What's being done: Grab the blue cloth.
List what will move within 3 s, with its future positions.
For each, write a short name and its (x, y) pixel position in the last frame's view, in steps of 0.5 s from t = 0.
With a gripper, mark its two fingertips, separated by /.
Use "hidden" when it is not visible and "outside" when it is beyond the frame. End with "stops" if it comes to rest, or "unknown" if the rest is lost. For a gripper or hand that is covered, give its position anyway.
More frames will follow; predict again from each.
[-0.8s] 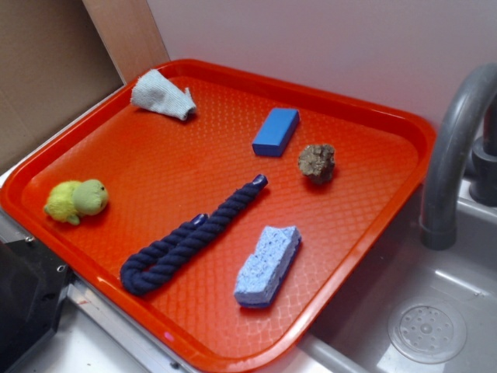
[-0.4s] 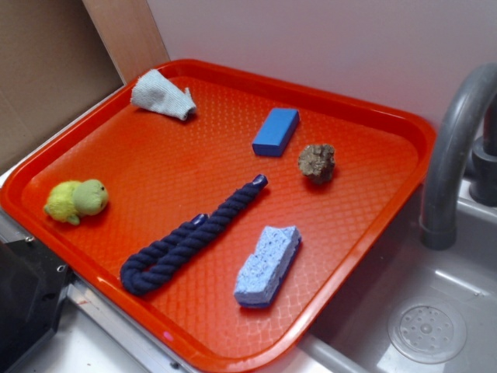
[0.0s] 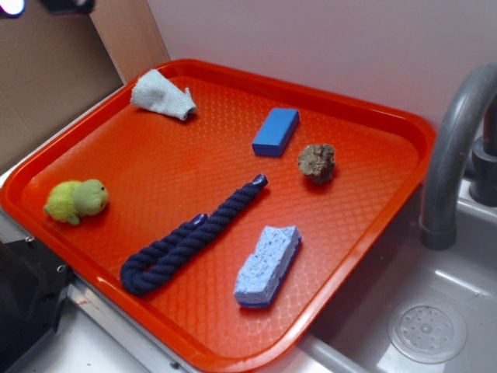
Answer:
light blue cloth: (162, 96) (162, 96) (162, 96) (162, 96) (167, 96) (135, 76) (116, 64)
robot's right gripper: (20, 5)/(76, 3) (85, 29)/(144, 13) (133, 65)/(181, 47) (134, 94)/(177, 76) (158, 106)/(185, 94) (138, 74)/(154, 71) (133, 41)/(146, 43)

